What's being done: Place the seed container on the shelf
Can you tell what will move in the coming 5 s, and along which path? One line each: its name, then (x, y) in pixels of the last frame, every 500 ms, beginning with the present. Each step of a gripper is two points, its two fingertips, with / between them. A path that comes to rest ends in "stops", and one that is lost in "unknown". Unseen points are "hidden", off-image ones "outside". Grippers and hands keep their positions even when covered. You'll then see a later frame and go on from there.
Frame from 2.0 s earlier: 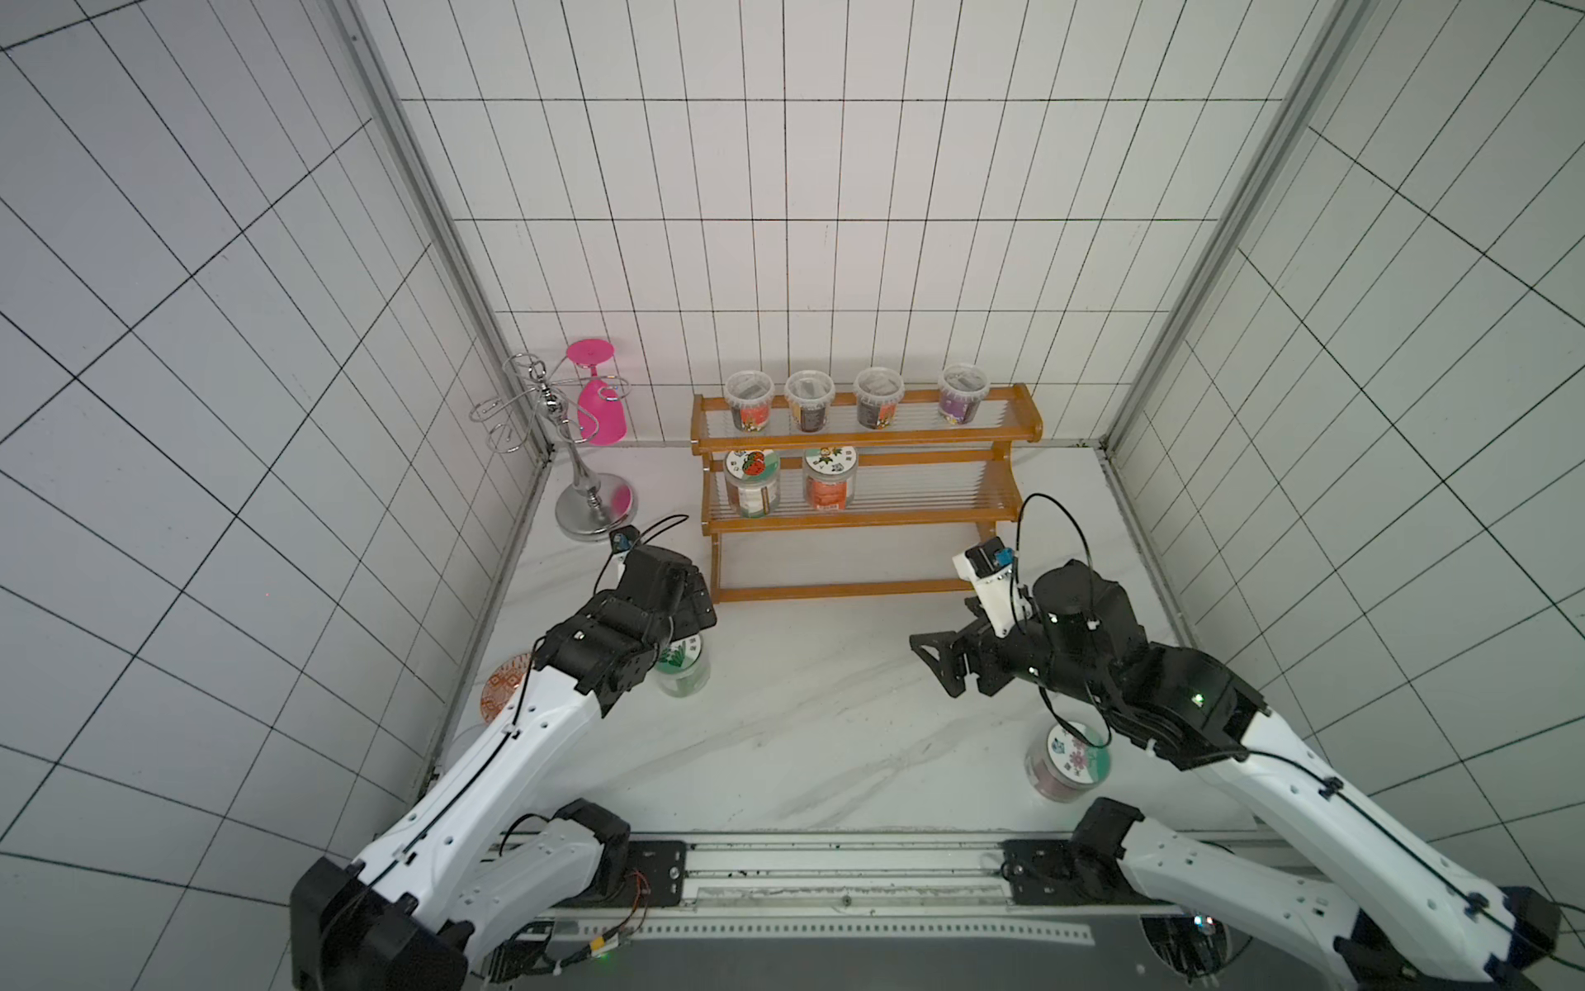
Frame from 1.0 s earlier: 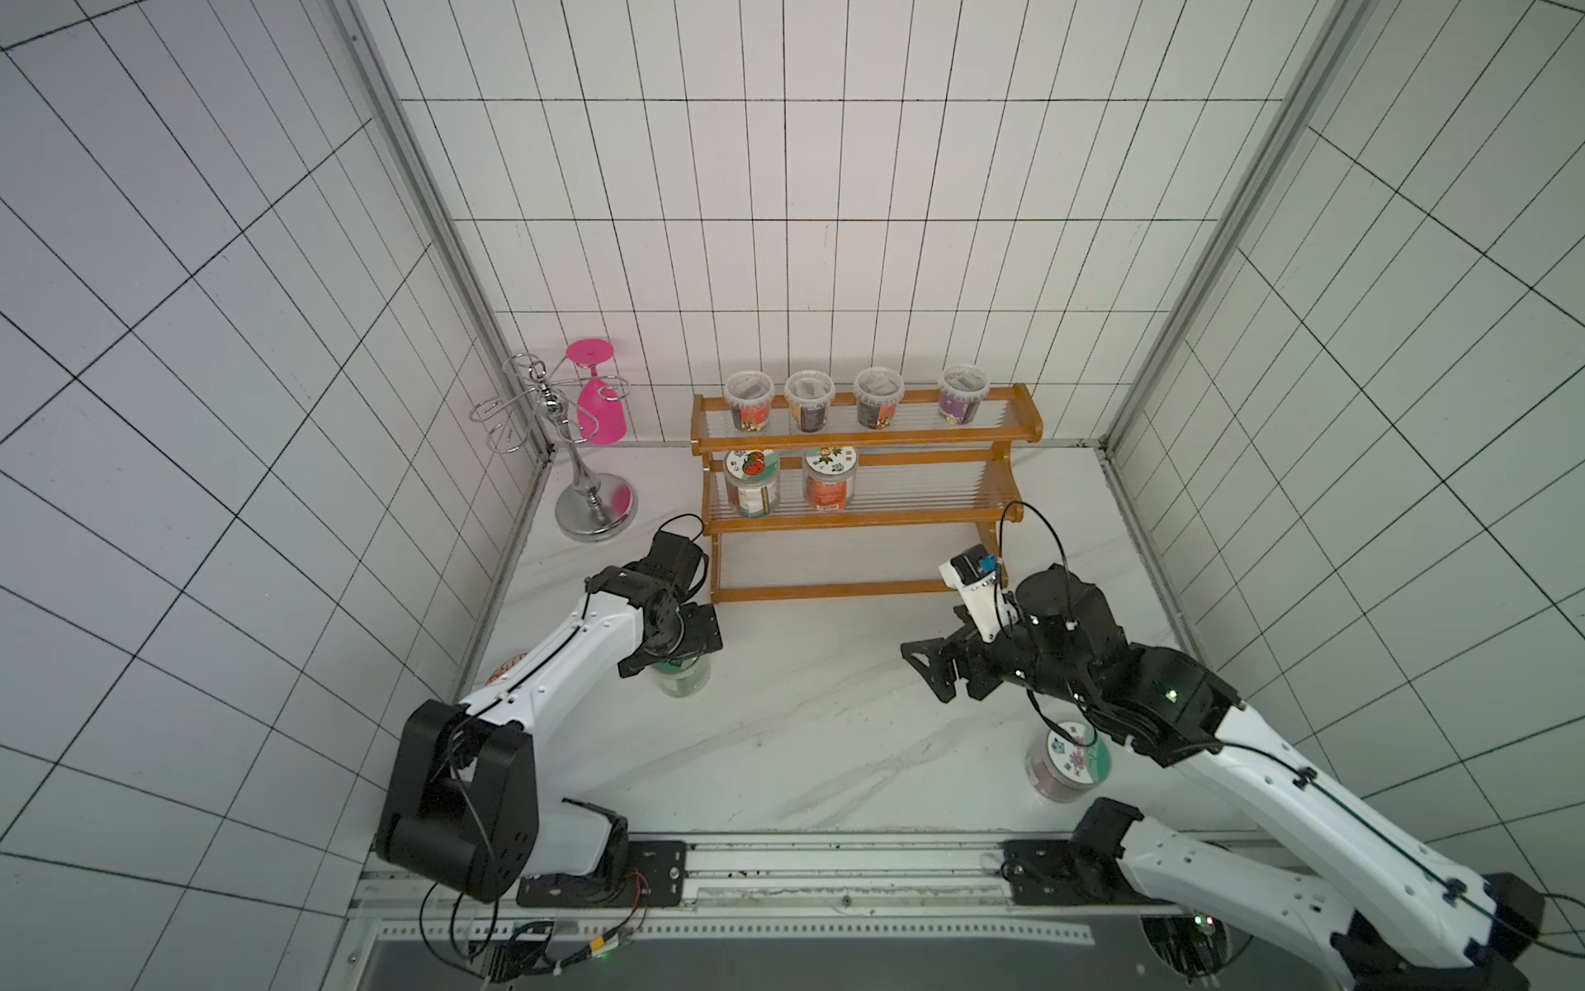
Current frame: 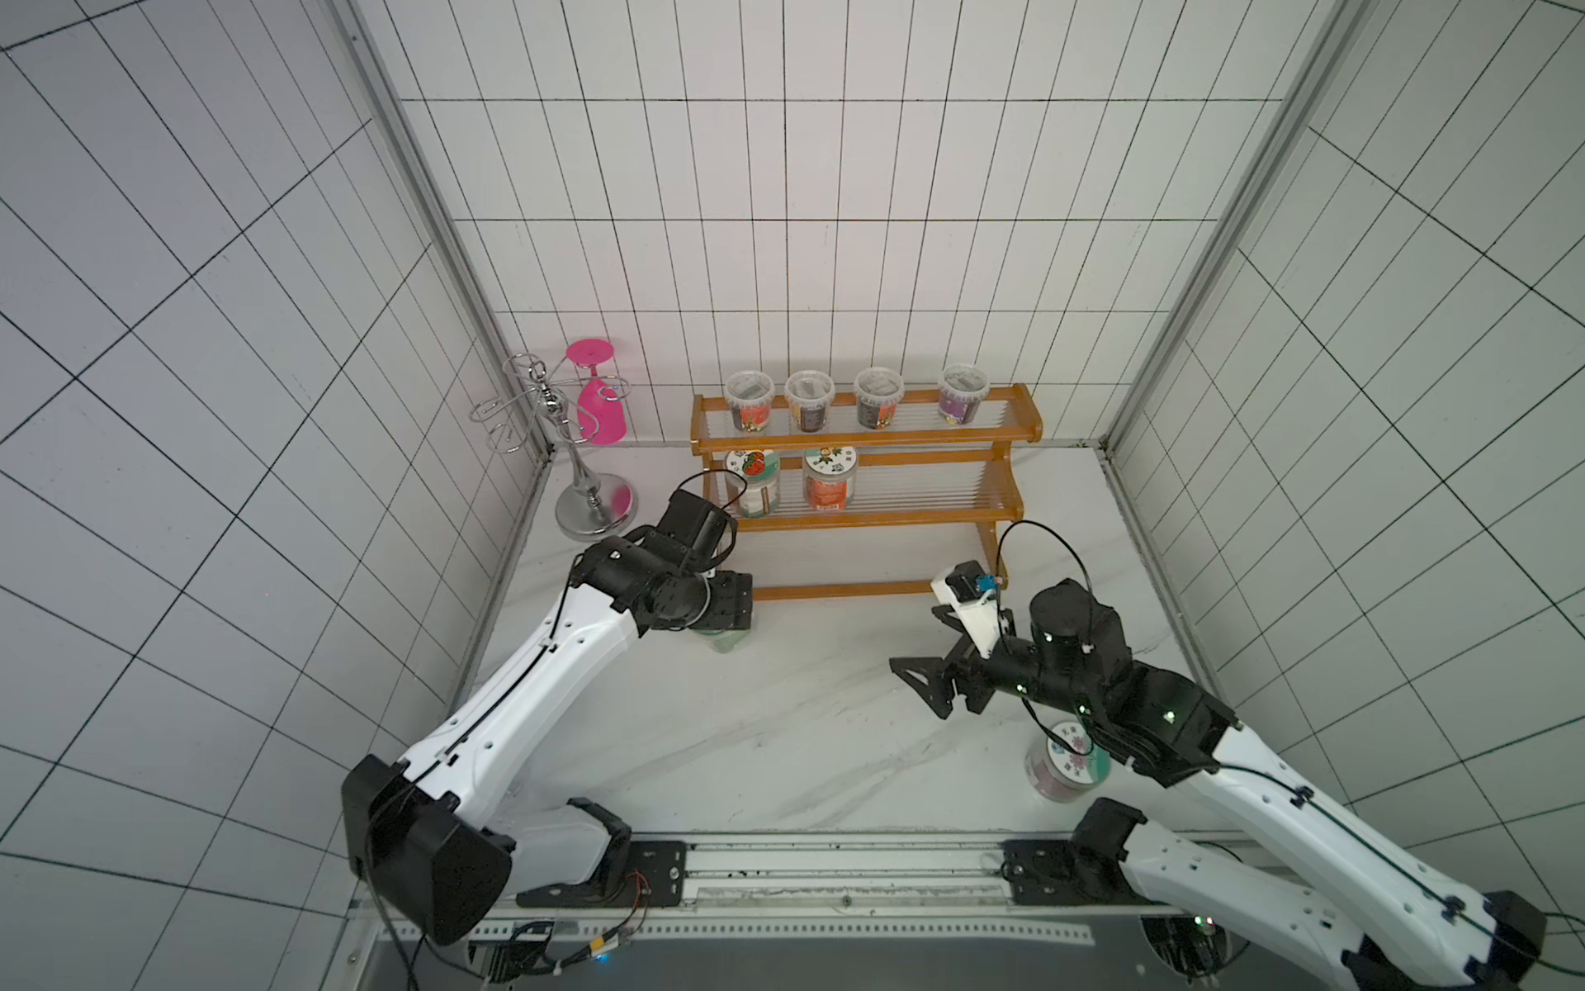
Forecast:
green-labelled seed jar: (723, 619) (800, 617) (852, 637) (859, 648) (858, 654) (863, 652) (866, 651) (865, 650) (870, 624) (892, 568) (910, 512)
robot's left gripper: (692, 610)/(748, 609) (764, 594)/(822, 615) (796, 614)/(852, 638) (805, 624)/(860, 653) (802, 629)/(856, 659) (807, 625)/(860, 655) (820, 628)/(870, 661) (825, 630)/(873, 663) (802, 597)/(861, 639) (752, 573)/(814, 614) (738, 572)/(801, 612)
robot's right gripper: (891, 664)/(932, 614) (864, 660)/(896, 596) (845, 669)/(868, 597) (834, 692)/(848, 621) (835, 684)/(846, 632) (841, 687)/(856, 622) (843, 685)/(864, 610) (840, 683)/(852, 629) (846, 669)/(863, 616) (880, 570)/(917, 538) (888, 522)/(928, 503)

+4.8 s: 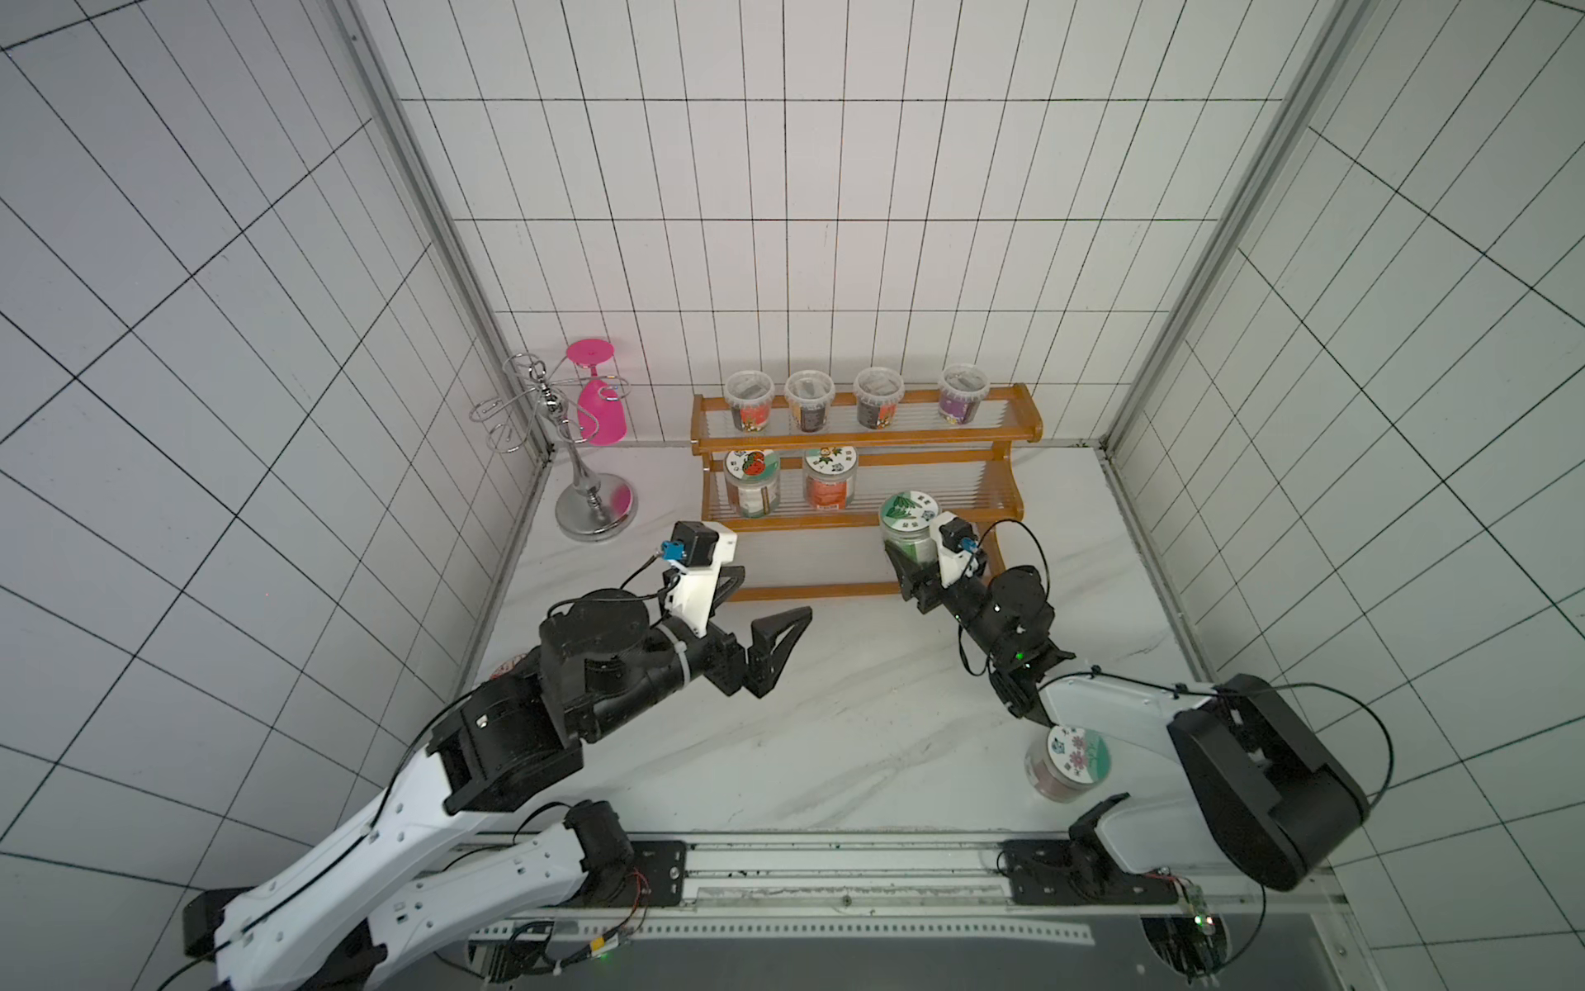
green-labelled seed jar: (911, 528) (909, 488) (909, 473) stops
robot's left gripper: (746, 573)/(808, 613) (726, 569)/(791, 609) (712, 570)/(778, 610) (712, 573)/(778, 613) (711, 574)/(777, 613) (714, 583)/(779, 623) (713, 584)/(778, 623) (746, 588)/(808, 632) (826, 605)/(879, 655) (930, 671)/(968, 740) (1003, 703)/(1028, 775)
robot's right gripper: (890, 542)/(929, 521) (889, 497)/(929, 482) (891, 480)/(930, 467) (887, 479)/(930, 466) (884, 477)/(936, 461) (898, 481)/(939, 468) (899, 486)/(939, 472) (926, 498)/(976, 481) (983, 570)/(1049, 571) (1062, 627)/(1138, 657) (1099, 627)/(1177, 668)

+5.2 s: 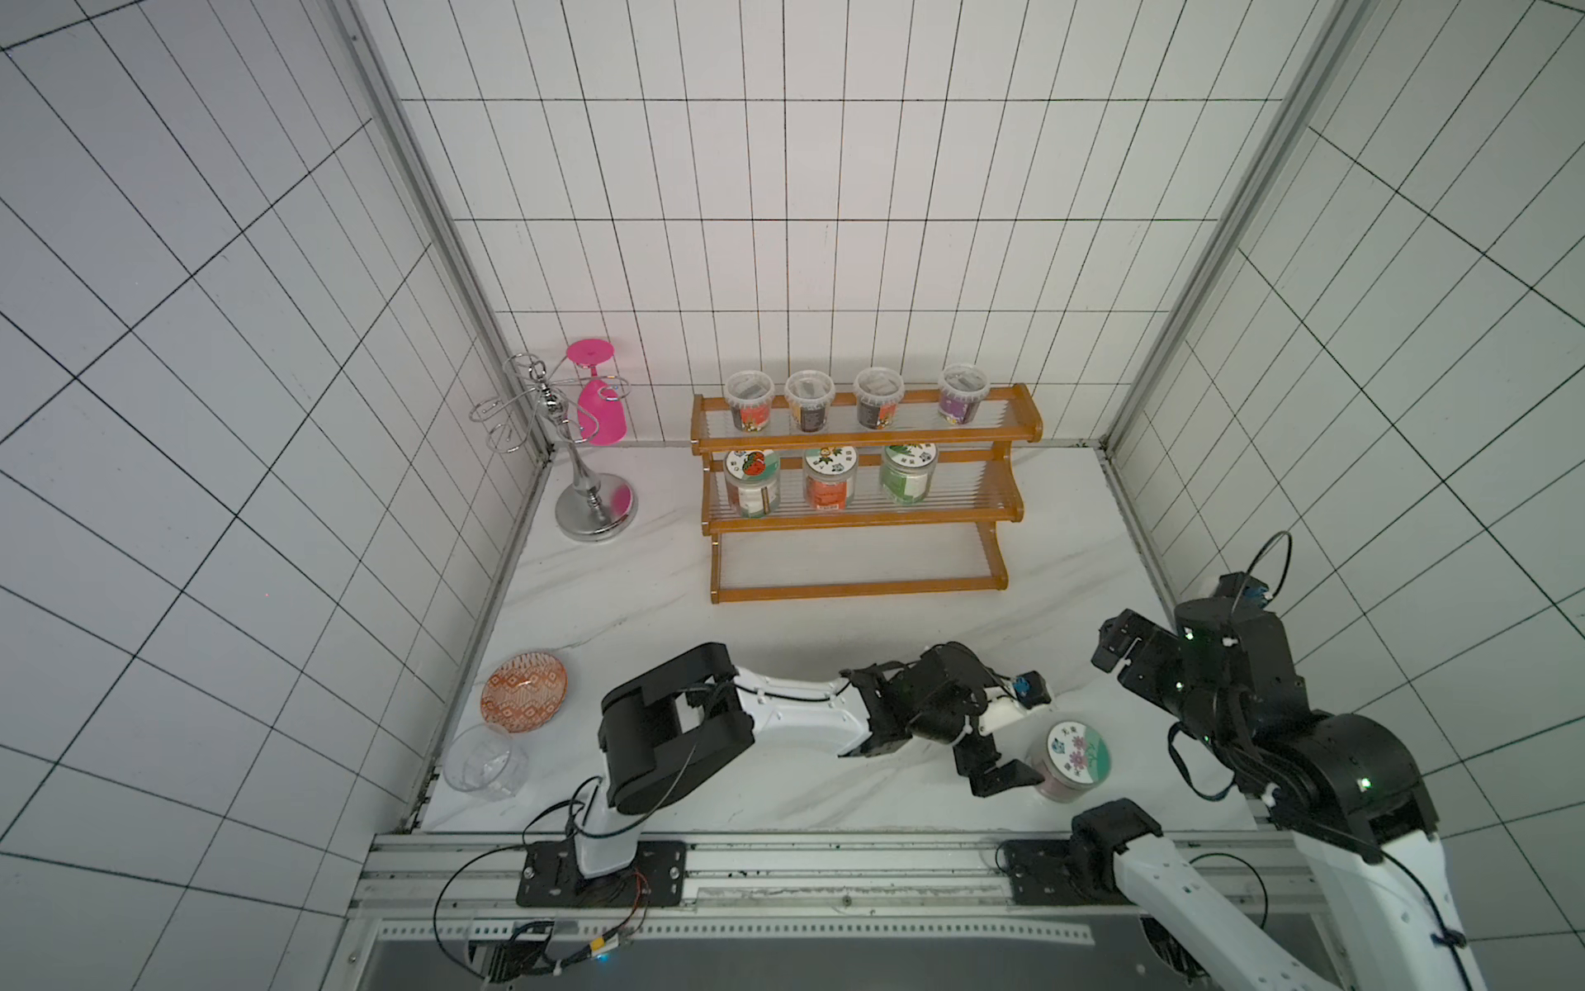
seed jar with teal floral lid: (1067, 761) (1067, 761) (1064, 762) (1016, 720) (927, 661) (840, 622) (826, 632) (822, 633) (822, 634) (840, 634) (914, 552)
robot's left gripper: (1021, 710)/(1041, 782) (1058, 723)/(1069, 796) (1076, 736)/(1083, 791) (1023, 716)/(1034, 775) (909, 593)/(932, 650) (832, 587)/(852, 647) (819, 598)/(838, 660) (818, 596)/(838, 658) (816, 585)/(840, 661) (784, 557)/(822, 636) (762, 564)/(807, 638)
robot's right gripper: (1105, 626)/(1184, 669) (1106, 630)/(1186, 672) (1104, 631)/(1184, 672) (1070, 620)/(1143, 644) (985, 602)/(1029, 575) (899, 626)/(916, 559) (839, 687)/(840, 604) (823, 673)/(828, 602) (824, 673)/(829, 607) (841, 669)/(854, 610) (900, 579)/(936, 540)

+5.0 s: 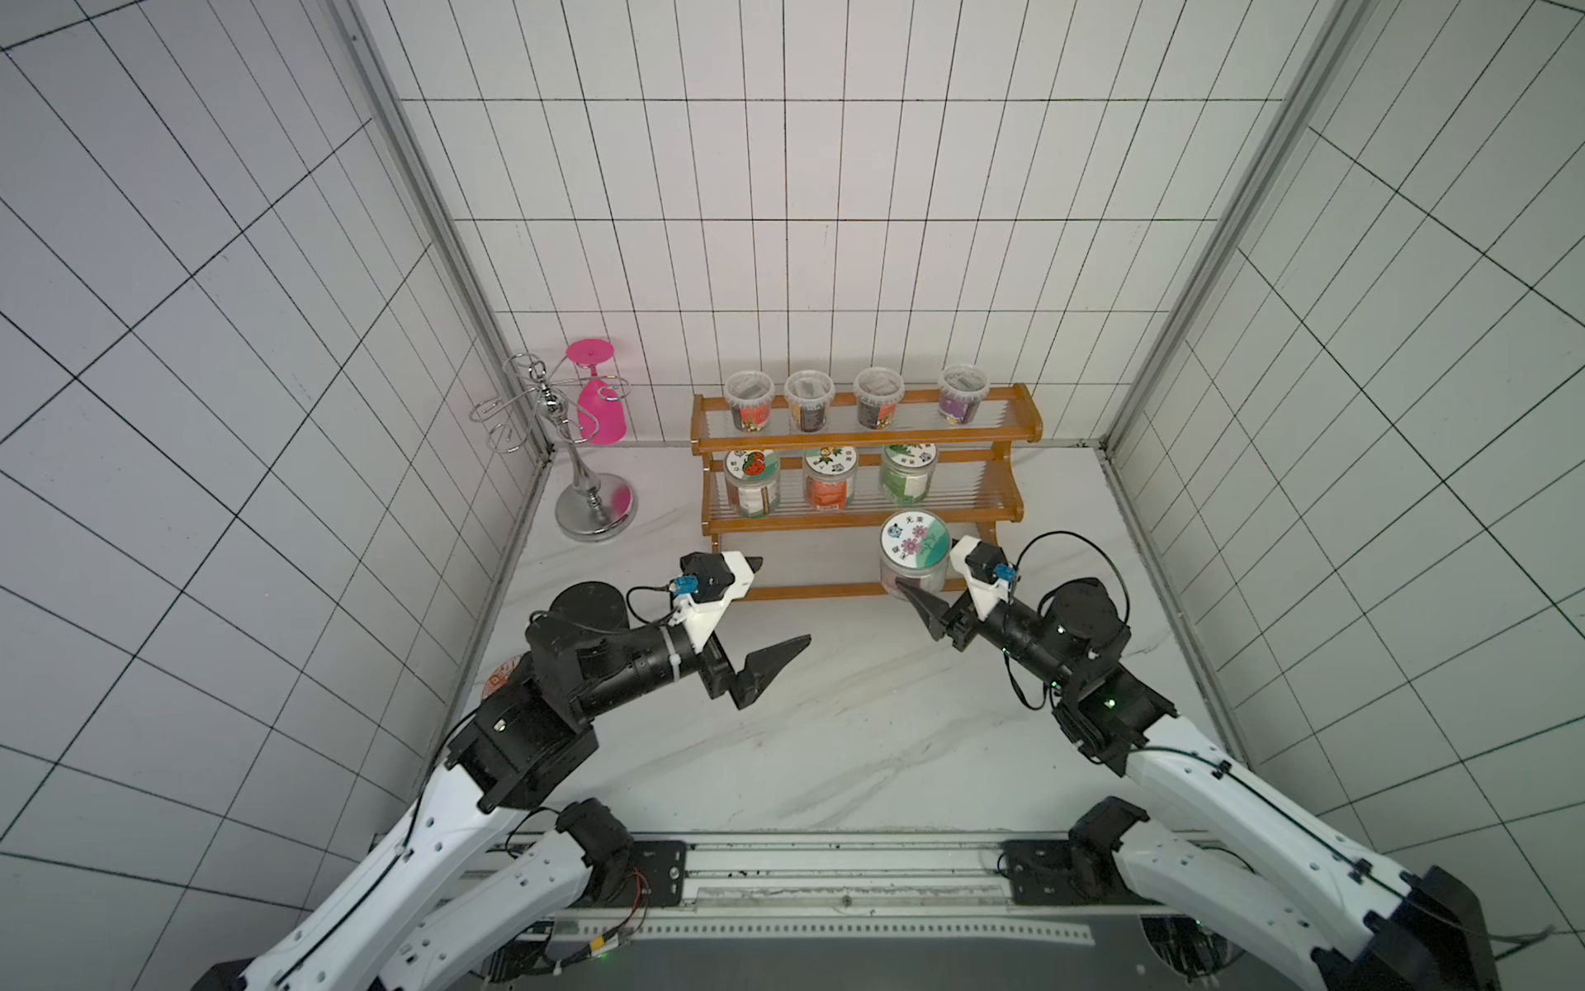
seed jar with teal floral lid: (914, 552) (960, 505) (975, 494) (971, 473) stops
robot's left gripper: (762, 564)/(807, 638) (756, 565)/(802, 637) (754, 564)/(801, 636) (750, 563)/(798, 633) (749, 563)/(797, 634) (749, 562)/(798, 633) (723, 540)/(786, 588) (636, 547)/(706, 550) (574, 583)/(638, 565) (578, 582)/(636, 563) (592, 566)/(650, 552)
robot's right gripper: (900, 579)/(936, 541) (945, 519)/(988, 498) (959, 507)/(1000, 492) (956, 483)/(996, 470) (953, 478)/(993, 464) (951, 472)/(1007, 454) (980, 470)/(1045, 451) (1005, 528)/(1072, 517) (1023, 604)/(1090, 607) (1048, 588)/(1113, 599) (1040, 575)/(1101, 586)

